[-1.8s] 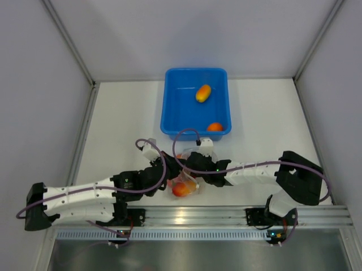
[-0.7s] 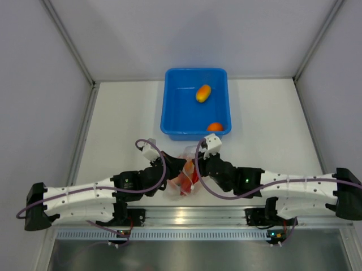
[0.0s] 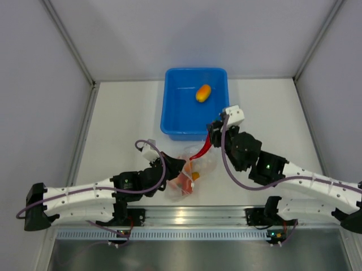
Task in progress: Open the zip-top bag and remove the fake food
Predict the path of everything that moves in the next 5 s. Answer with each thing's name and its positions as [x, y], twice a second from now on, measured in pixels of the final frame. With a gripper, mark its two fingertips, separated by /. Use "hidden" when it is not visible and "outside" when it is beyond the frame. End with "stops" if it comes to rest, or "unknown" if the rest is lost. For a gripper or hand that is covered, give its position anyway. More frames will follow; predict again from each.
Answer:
clear zip-top bag: [191, 171] [190, 171] [189, 171] [189, 171] [188, 171] [186, 171] [182, 171] [182, 172] [182, 171] stops
red chili pepper: [203, 148] [205, 116] [213, 115] hidden hidden [218, 112] stops
red-orange mango: [191, 181] [190, 182] [189, 183] [189, 183] [188, 182] [186, 181] [180, 180] [178, 181] [179, 178] [179, 175] [182, 171]
round orange: [185, 166] [185, 166] [185, 166] [185, 166] [183, 165] [181, 165] [177, 167] [180, 164] [180, 162] stops
robot's left gripper: [184, 161]/[184, 161] [184, 161]/[184, 161] [183, 160]/[183, 160] [182, 160]/[182, 160] [181, 158]/[181, 158] [180, 155]/[180, 155] [175, 153]/[175, 153] [178, 155]/[178, 155] [180, 157]/[180, 157] stops
robot's right gripper: [209, 123]/[216, 121] [213, 88]/[220, 87] [200, 103]/[217, 98] [204, 104]/[216, 101] [189, 149]/[196, 146] [183, 163]/[191, 161] [179, 176]/[190, 173] [176, 187]/[191, 182] [176, 176]/[193, 174] [177, 169]/[194, 170] [180, 166]/[193, 166]

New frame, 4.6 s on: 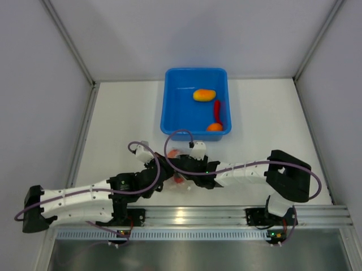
clear zip-top bag: [182, 169] [185, 171] [191, 171] [195, 167] [197, 166] [199, 166] [208, 164] [211, 162] [209, 164] [203, 164] [192, 166]
red-orange mango: [179, 174] [184, 171] [187, 166] [190, 162] [189, 165] [189, 167] [190, 162] [190, 151] [190, 129] [206, 91] [203, 114]
round orange: [174, 158] [179, 161] [187, 160] [195, 156] [201, 156] [205, 156] hidden hidden [214, 160] [205, 162] [189, 164]
pink peach: hidden [173, 177] [179, 176] [189, 173] [197, 173] [202, 174] [212, 175] [216, 177] [216, 176] [207, 179] [189, 181]
robot's left gripper: [178, 159]/[178, 159] [178, 158]/[178, 158] [178, 159]/[178, 159] [179, 159]/[179, 159] [181, 159]/[181, 159] [179, 159]/[179, 159] [185, 158]/[185, 158] [186, 160]/[186, 160] [187, 160]/[187, 160] [182, 158]/[182, 158] [174, 154]/[174, 154]
robot's right gripper: [178, 169]/[194, 169] [183, 166]/[195, 166] [189, 162]/[199, 160] [186, 160]/[195, 156] [187, 161]/[194, 155] [184, 169]/[189, 161] [187, 159]/[193, 152] [187, 146]/[194, 141] [188, 123]/[196, 120] [205, 81]/[214, 82] [199, 93]/[218, 93]

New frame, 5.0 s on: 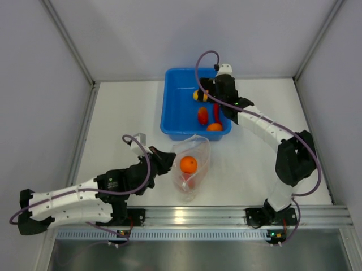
clear zip-top bag: [191, 167] [192, 167] [192, 171] [193, 171] [191, 173] [185, 177] [180, 181] [180, 183] [183, 183] [185, 183] [189, 176]
round orange: [188, 164] [188, 164] [188, 164] [189, 164] [183, 171] [175, 176] [169, 183] [175, 185] [187, 189] [189, 190] [192, 179]
pink peach: [188, 181] [187, 182] [187, 183] [187, 183] [187, 185] [178, 190] [174, 197] [179, 200] [180, 200] [180, 200] [184, 191]
robot's left gripper: [174, 154]/[174, 154] [177, 153]/[177, 153] [179, 153]/[179, 153] [182, 154]/[182, 154] [183, 154]/[183, 154] [179, 156]/[179, 156] [173, 158]/[173, 158] [171, 159]/[171, 159] [172, 159]/[172, 159] [173, 161]/[173, 161] [176, 156]/[176, 156]
robot's right gripper: [199, 93]/[218, 92] [205, 93]/[215, 94] [193, 142]/[199, 140] [188, 157]/[193, 156] [182, 160]/[189, 160] [174, 166]/[186, 165] [163, 172]/[177, 171] [166, 179]/[182, 176] [173, 183]/[190, 178] [177, 182]/[191, 178] [184, 176]/[199, 170]

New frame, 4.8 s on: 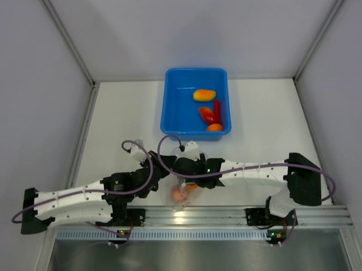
clear zip-top bag: [186, 179] [195, 171] [203, 161] [207, 158] [209, 170] [203, 170] [198, 167] [197, 167] [199, 167] [202, 167] [203, 173]
round orange: [191, 183] [194, 171] [189, 162] [184, 160] [178, 163] [179, 138] [206, 89] [196, 116] [184, 127] [182, 128] [181, 128]
pink peach: [179, 194] [194, 186] [205, 173] [212, 168] [218, 185] [211, 186] [204, 187] [197, 187] stops
robot's left gripper: [175, 157]/[175, 157] [176, 155]/[176, 155] [178, 160]/[178, 160] [179, 160]/[179, 160] [177, 158]/[177, 158] [176, 158]/[176, 158] [173, 158]/[173, 158] [174, 155]/[174, 155] [180, 153]/[180, 153] [193, 148]/[193, 148] [195, 149]/[195, 149]
robot's right gripper: [181, 178]/[197, 173] [190, 164]/[205, 159] [182, 156]/[197, 151] [177, 159]/[189, 152] [172, 157]/[176, 154] [166, 145]/[166, 144] [201, 79]/[212, 83] [200, 107]/[218, 108] [203, 104]/[216, 104] [200, 152]/[207, 148] [196, 172]/[204, 168]

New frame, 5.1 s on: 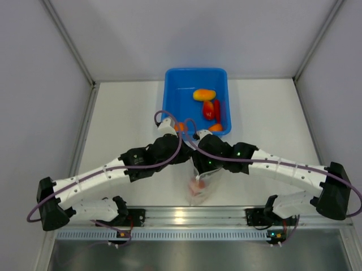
clear zip-top bag: [203, 175] [199, 178] [193, 177] [187, 175] [181, 173] [182, 170] [195, 163] [201, 155] [197, 153] [197, 166] [200, 179]
pink peach: [197, 186] [195, 193] [188, 194] [184, 187] [181, 181] [181, 179] hidden hidden hidden hidden [193, 159]
robot's left gripper: [193, 151]/[193, 151] [184, 159]/[184, 159] [184, 154]/[184, 154] [183, 155]/[183, 155] [181, 155]/[181, 155] [178, 158]/[178, 158] [180, 155]/[180, 155] [182, 156]/[182, 156] [181, 156]/[181, 156] [176, 154]/[176, 154] [180, 158]/[180, 158]
robot's right gripper: [195, 173]/[203, 169] [191, 188]/[203, 182] [186, 191]/[196, 186] [178, 187]/[192, 183] [171, 181]/[188, 177] [171, 178]/[185, 174] [183, 171]/[197, 167] [187, 167]/[202, 162] [182, 174]/[195, 164] [178, 182]/[188, 170] [184, 175]/[194, 161]

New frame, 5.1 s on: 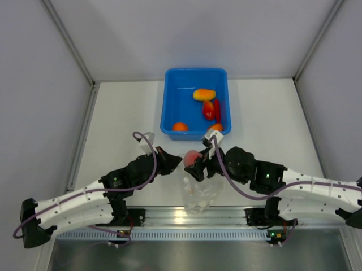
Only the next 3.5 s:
clear zip-top bag: [201, 183] [185, 166] [162, 160] [135, 159] [125, 163] [115, 164] [119, 157] [128, 150]
pink peach: [193, 159] [209, 122] [219, 100] [205, 112] [192, 105] [195, 108] [195, 113] [194, 117]
orange persimmon with green top: [215, 128] [215, 128] [215, 128] [212, 128] [206, 129] stops
robot's left gripper: [180, 158]/[180, 158] [174, 159]/[174, 159] [149, 149]/[149, 149] [119, 145]/[119, 145] [117, 141]/[117, 141] [103, 141]/[112, 136] [98, 126]/[118, 115] [71, 147]/[95, 138]
robot's right gripper: [186, 167]/[197, 154] [200, 127]/[214, 123] [212, 96]/[227, 98] [201, 107]/[220, 108] [215, 102]/[236, 102] [229, 119]/[250, 118] [257, 128]/[281, 128] [274, 141]/[301, 142]

